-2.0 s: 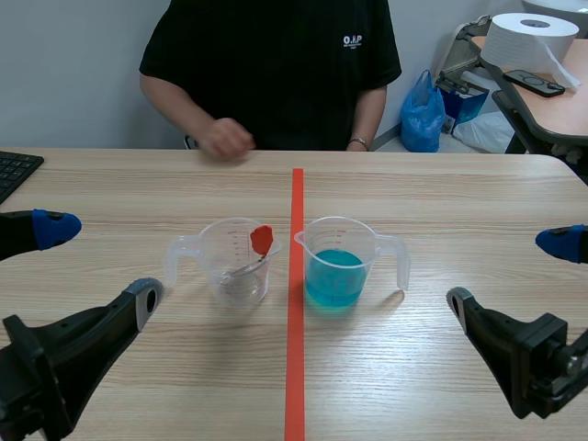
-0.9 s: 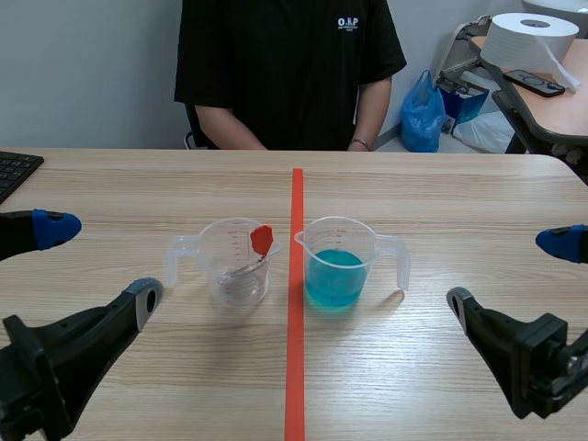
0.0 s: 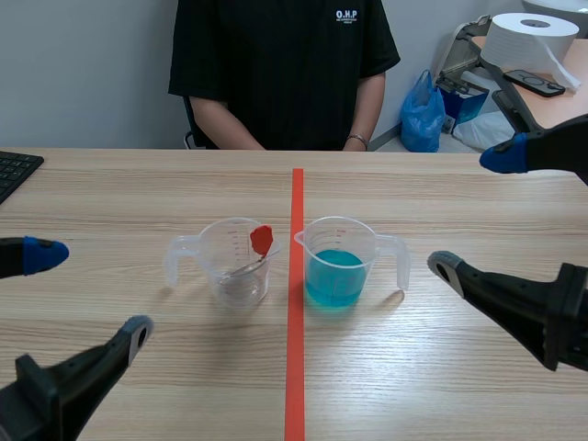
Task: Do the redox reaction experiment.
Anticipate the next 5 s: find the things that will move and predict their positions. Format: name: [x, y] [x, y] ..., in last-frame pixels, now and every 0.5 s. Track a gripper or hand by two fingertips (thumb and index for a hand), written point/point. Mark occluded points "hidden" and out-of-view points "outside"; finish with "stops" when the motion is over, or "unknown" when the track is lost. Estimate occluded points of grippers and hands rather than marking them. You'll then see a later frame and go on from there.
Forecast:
metal plate with red tape handle: [249, 258] [249, 258] [249, 258] [249, 258] [250, 256] [250, 243] [240, 215] [251, 176] [329, 134] [357, 144] [355, 148]
robot's left gripper: [59, 253]/[136, 312] [25, 439]/outside outside outside outside stops
robot's right gripper: [441, 263]/[486, 170] [382, 266]/[418, 177] [330, 265]/[364, 184] [268, 277]/[296, 189] [259, 260]/[270, 216] [260, 234]/[261, 231] [245, 183]/[246, 181] [250, 90]/[252, 88] [365, 40]/[365, 38] [380, 60]/[381, 58] [371, 69]/[372, 68]

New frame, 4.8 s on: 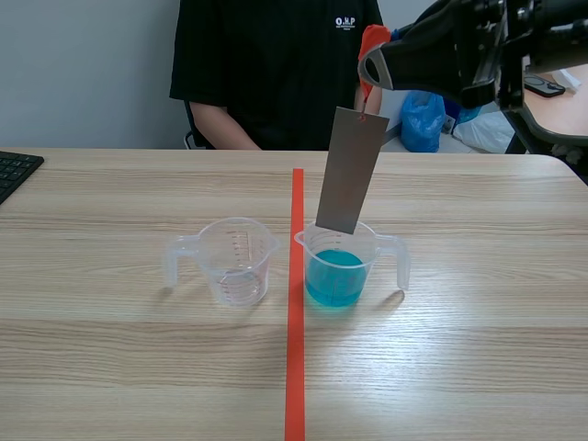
hand on the left: outside outside outside outside outside outside outside [322, 148]/[315, 153] [322, 126]/[326, 138] [322, 110]/[334, 127] outside
robot's left gripper: outside outside outside outside [125, 185]/[125, 185] [208, 150]/[208, 150] [281, 153]/[281, 153] [297, 152]/[297, 152] [277, 172]/[277, 172] stops

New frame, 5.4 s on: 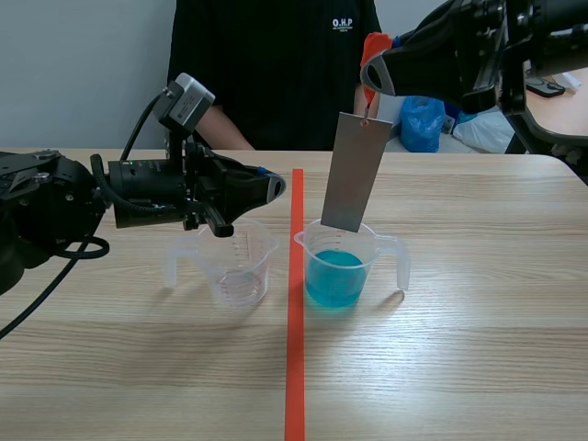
metal plate with red tape handle: [358, 152] [358, 152] [358, 152] [358, 152] [358, 152] [358, 152] [355, 168] [351, 188] [347, 206] [344, 213] [342, 221]
robot's left gripper: [277, 180]/[277, 180] [277, 180]/[277, 180] [168, 166]/[168, 166] outside outside outside stops
robot's right gripper: [372, 75]/[373, 74] [372, 75]/[373, 74] [372, 75]/[373, 74] [372, 75]/[373, 74] [372, 75]/[373, 74] [372, 75]/[373, 74] [373, 76]/[374, 74] [371, 107]/[372, 107] [355, 154]/[356, 153] [343, 170]/[344, 169] [343, 170]/[344, 169]

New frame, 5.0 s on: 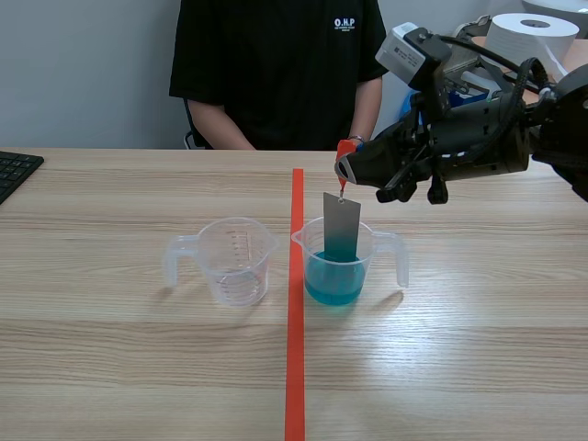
metal plate with red tape handle: [342, 221] [342, 221] [342, 221] [343, 215] [350, 185] [359, 149] [360, 138] stops
robot's left gripper: outside outside outside outside outside outside outside outside outside [145, 208]/[145, 208] [197, 174]/[197, 174]
robot's right gripper: [343, 170]/[344, 169] [343, 170]/[344, 169] [343, 171]/[344, 170] [345, 173]/[346, 172] [357, 112]/[358, 111] [372, 62]/[373, 61] [373, 59]/[374, 57] stops

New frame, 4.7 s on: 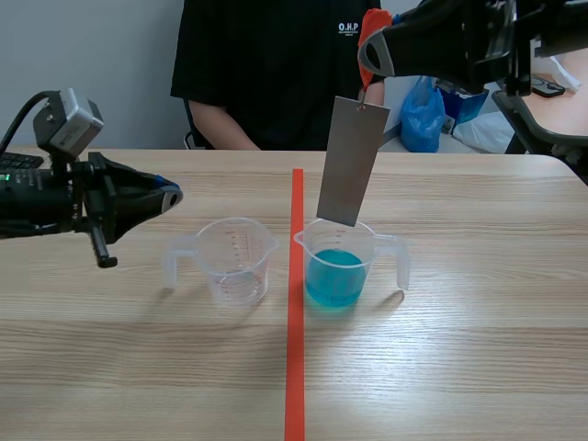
robot's left gripper: [174, 192]/[174, 192] [223, 173]/[223, 173] [260, 180]/[260, 180] [293, 178]/[293, 178] [295, 180]/[295, 180] [295, 180]/[295, 180] [270, 177]/[270, 177] [113, 190]/[113, 190] outside outside outside
robot's right gripper: [370, 55]/[371, 54] [370, 55]/[371, 54] [370, 55]/[371, 54] [370, 55]/[371, 54] [370, 55]/[371, 54] [370, 55]/[371, 54] [370, 55]/[371, 54] [370, 55]/[371, 54] [370, 55]/[371, 54] [369, 74]/[370, 73] [374, 71]/[374, 70]

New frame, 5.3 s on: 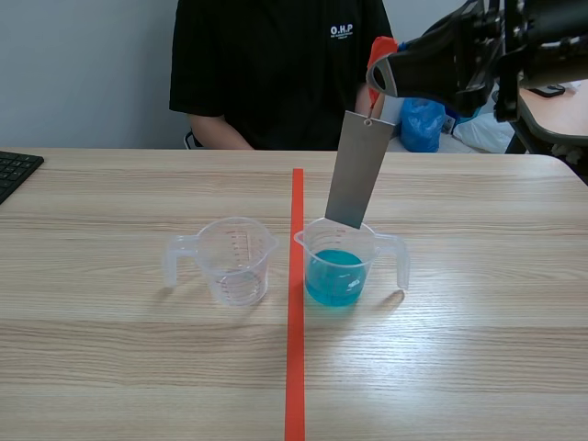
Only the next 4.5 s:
metal plate with red tape handle: [362, 151] [352, 179] [341, 208] [337, 220] [337, 220] [337, 220] [339, 206] [343, 183] [349, 141] [354, 130]
robot's right gripper: [377, 78]/[378, 77] [359, 127]/[360, 126] [345, 169]/[346, 168] [340, 171]/[341, 170] [340, 171]/[341, 170] [340, 171]/[341, 170] [341, 169]/[342, 169] [345, 125]/[346, 124] [367, 62]/[368, 61] [371, 43]/[372, 42]

